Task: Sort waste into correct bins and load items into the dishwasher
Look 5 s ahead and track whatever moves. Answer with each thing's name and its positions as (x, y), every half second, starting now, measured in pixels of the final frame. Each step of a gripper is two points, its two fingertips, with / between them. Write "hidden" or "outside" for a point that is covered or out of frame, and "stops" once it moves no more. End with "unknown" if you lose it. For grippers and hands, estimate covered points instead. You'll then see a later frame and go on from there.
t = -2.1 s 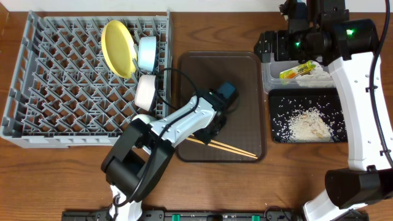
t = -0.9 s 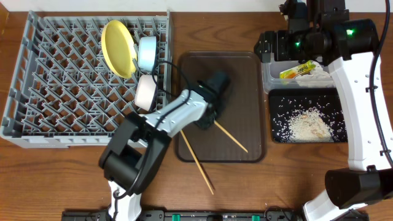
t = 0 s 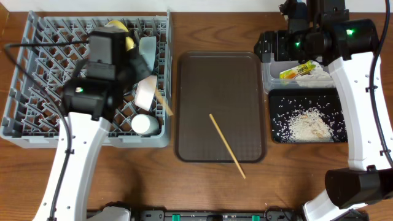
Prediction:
wooden chopstick: (150, 84) (116, 93) (126, 97) (132, 99) (132, 99) (132, 99) (132, 99) (132, 99) (132, 99) hidden hidden
wooden chopstick: (227, 146) (251, 136) (249, 137) (243, 139) (241, 139) (241, 139) (241, 139) (241, 139) (233, 134) (200, 102) (145, 94)
robot's left gripper: (132, 63)/(133, 63) (112, 73)/(113, 73) (108, 73)/(120, 75) (129, 59)/(145, 59) (198, 94)/(218, 93) (226, 120)/(243, 118) (230, 126)/(243, 125) (235, 129)/(240, 129) (230, 125)/(231, 125) (194, 74)/(196, 74) (118, 64)/(119, 64)

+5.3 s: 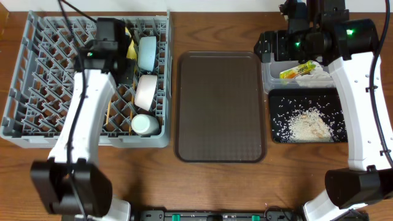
wooden chopstick: (112, 88) (125, 98) (128, 101) stops
robot's left gripper: (114, 70)/(115, 71) (105, 75)/(129, 78) (90, 53)/(125, 51) (80, 63)/(119, 61) (81, 62)/(121, 60) (81, 63)/(121, 61) (82, 63)/(122, 61) (81, 63)/(122, 61) (81, 63)/(122, 61) (81, 63)/(122, 61) (73, 89)/(111, 84)
robot's right gripper: (255, 50)/(287, 48) (255, 50)/(287, 48) (255, 50)/(287, 48) (255, 50)/(287, 48) (261, 47)/(294, 45) (280, 69)/(317, 64) (283, 120)/(317, 117) (278, 129)/(311, 124) stops

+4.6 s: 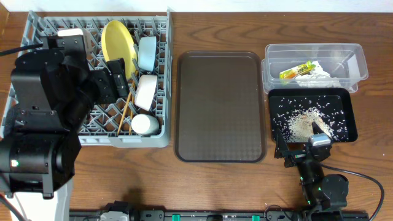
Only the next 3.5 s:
robot's left gripper: (81, 63)/(121, 61) (75, 100)/(111, 94) (91, 124)/(123, 119) (96, 128)/(127, 124) stops

